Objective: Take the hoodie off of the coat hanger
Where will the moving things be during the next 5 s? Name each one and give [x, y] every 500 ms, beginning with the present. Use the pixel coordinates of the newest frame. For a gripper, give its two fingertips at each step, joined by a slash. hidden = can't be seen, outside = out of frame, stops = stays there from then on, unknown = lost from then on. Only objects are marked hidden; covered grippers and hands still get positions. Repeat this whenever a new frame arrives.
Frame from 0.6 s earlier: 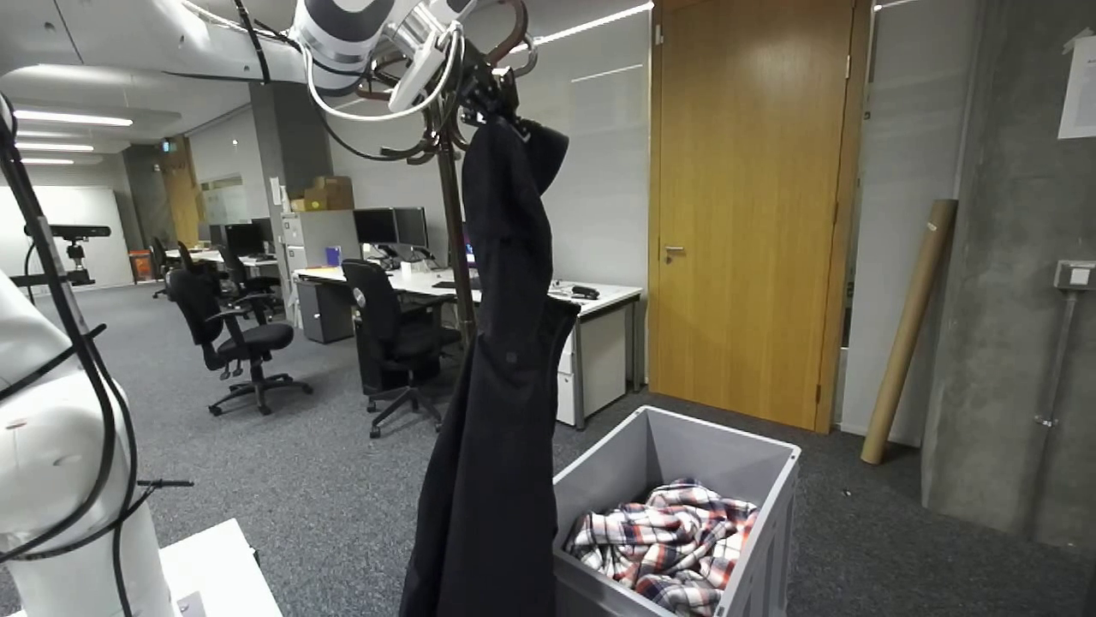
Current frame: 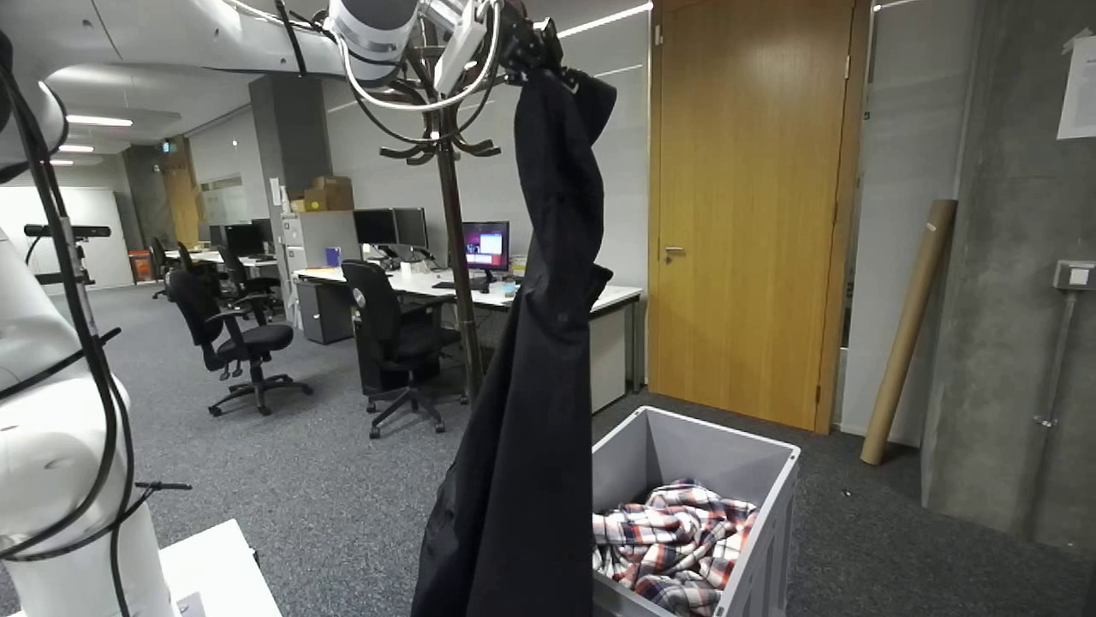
black hoodie: [528, 391] [557, 388] [587, 386] [604, 412] [620, 439] [618, 502] [616, 540] stops
gripper: [576, 90]/[575, 91] [604, 22]/[604, 23] [640, 6]/[639, 7] [687, 97]/[687, 97] [701, 141]/[700, 141] [705, 148]/[690, 153] [704, 115]/[673, 127] [689, 85]/[657, 103] [658, 86]/[626, 106] [619, 94]/[586, 112] [566, 151]/[532, 152]

